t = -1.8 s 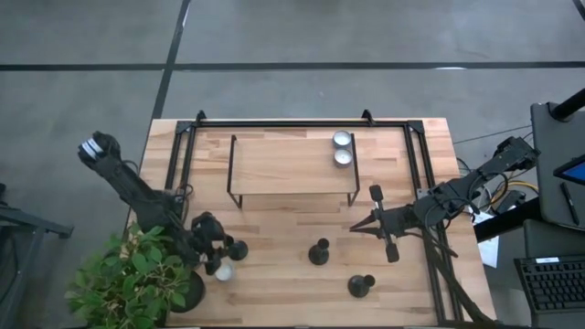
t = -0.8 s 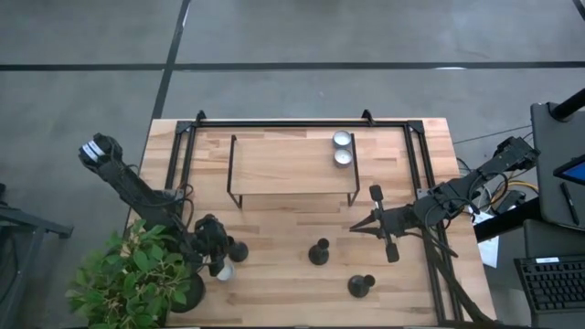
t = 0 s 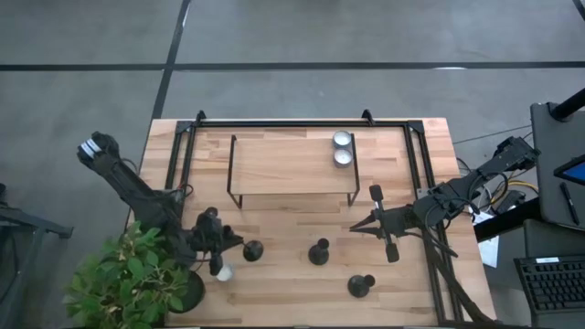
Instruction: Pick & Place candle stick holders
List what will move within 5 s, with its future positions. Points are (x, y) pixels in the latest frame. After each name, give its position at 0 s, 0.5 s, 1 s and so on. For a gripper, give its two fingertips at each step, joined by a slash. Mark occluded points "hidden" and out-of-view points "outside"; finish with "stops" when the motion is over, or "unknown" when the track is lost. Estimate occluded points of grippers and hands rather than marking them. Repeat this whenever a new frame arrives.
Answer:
black candlestick holder: (244, 243) (250, 213) (247, 174) (241, 149) (242, 140) stops
robot's left gripper: (242, 240)/(242, 240) (248, 210)/(248, 210) (246, 168)/(247, 169) (240, 140)/(240, 140) (243, 134)/(243, 134) (245, 132)/(246, 133) (244, 133)/(245, 134) (239, 134)/(245, 138) (236, 143)/(243, 149) (243, 171)/(248, 179) (265, 219)/(265, 231)

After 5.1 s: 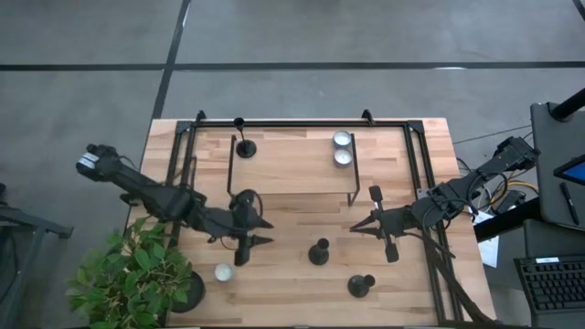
black candlestick holder: (320, 252) (320, 252) (320, 252) (320, 252) (320, 252) (320, 252) (320, 252) (321, 253) (298, 227) (270, 194) (242, 162)
robot's left gripper: (272, 224)/(272, 236) (296, 235)/(296, 247) (313, 240)/(314, 251) (321, 235)/(323, 247) (323, 239)/(324, 251) (324, 240)/(326, 251) (325, 243)/(325, 247) (325, 246)/(325, 246) (307, 231)/(307, 231) (264, 177)/(265, 177) (239, 151)/(239, 151)

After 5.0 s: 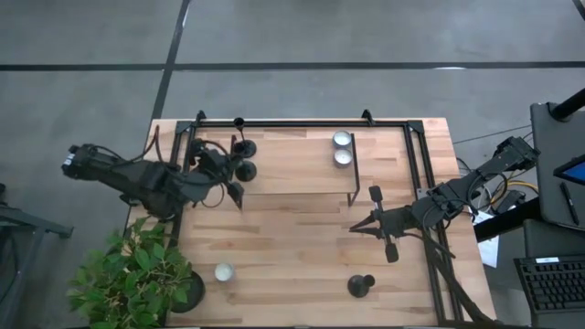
robot's left gripper: (239, 151)/(239, 151) (235, 144)/(236, 144) (236, 141)/(236, 141) (236, 138)/(237, 139) (241, 146)/(243, 147) (240, 149)/(243, 151) (236, 152)/(243, 156) (244, 172)/(250, 179) (250, 194)/(252, 204) (260, 207)/(261, 218) (263, 212)/(263, 223)
robot's right gripper: (349, 230)/(349, 230) (349, 230)/(349, 230) (349, 230)/(349, 230) (349, 230)/(349, 230) (349, 230)/(349, 230) (349, 230)/(349, 230) (349, 230)/(349, 230) (349, 230)/(349, 230) (352, 237)/(352, 237) (370, 259)/(370, 259) (381, 274)/(381, 273)

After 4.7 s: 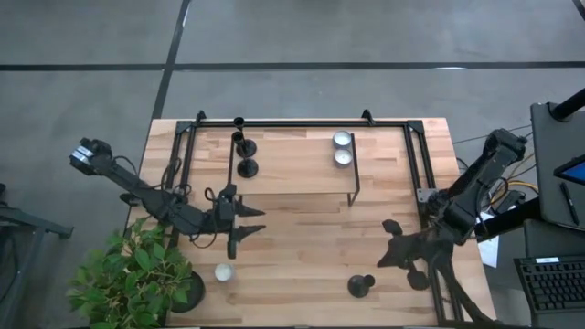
black candlestick holder: (361, 285) (361, 285) (361, 285) (361, 285) (357, 285) (341, 267) (327, 253) (320, 245) (317, 241) stops
robot's left gripper: (263, 211)/(264, 223) (263, 212)/(263, 224) (263, 212)/(263, 224) (263, 212)/(263, 224) (263, 215)/(263, 227) (274, 225)/(274, 238) (291, 228)/(292, 240) (306, 229)/(307, 240) (318, 231)/(320, 242) (319, 230)/(321, 242) (320, 233)/(320, 237)
robot's right gripper: (377, 266)/(377, 266) (376, 281)/(375, 275) (367, 287)/(364, 277) (363, 285)/(362, 278) (361, 285)/(360, 283) (344, 265)/(344, 263) (330, 248)/(329, 246) (323, 238)/(323, 236) (320, 237)/(320, 235) stops

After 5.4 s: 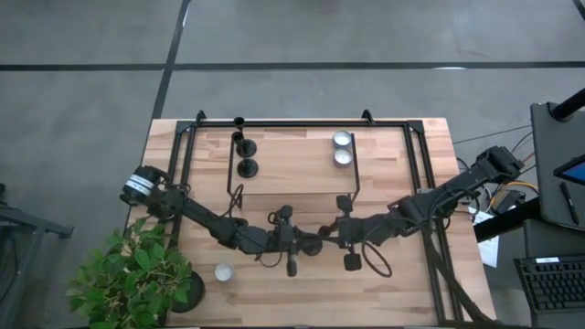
black candlestick holder: (315, 241) (314, 236) (301, 220) (271, 197) (246, 179) (244, 178) stops
robot's left gripper: (320, 236)/(320, 236) (318, 230)/(318, 230) (302, 216)/(303, 216) (259, 185)/(259, 185) (244, 175)/(244, 175) stops
robot's right gripper: (318, 238)/(318, 235) (320, 246)/(318, 232) (324, 254)/(321, 235) stops

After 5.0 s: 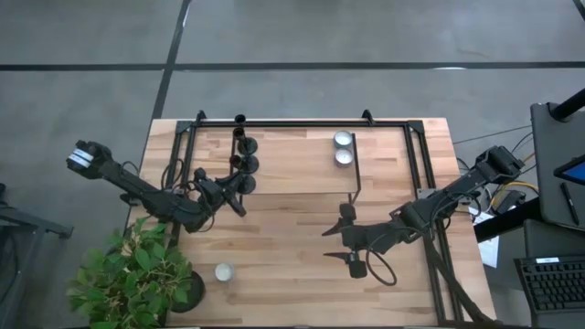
robot's left gripper: (241, 172)/(242, 172) (241, 172)/(241, 172) (240, 172)/(246, 176) (238, 178)/(245, 184) (236, 175)/(242, 180) (236, 171)/(241, 175) (238, 172)/(240, 173) (240, 172)/(242, 173) (241, 174)/(243, 175) (242, 177)/(248, 183) (238, 178)/(246, 185)

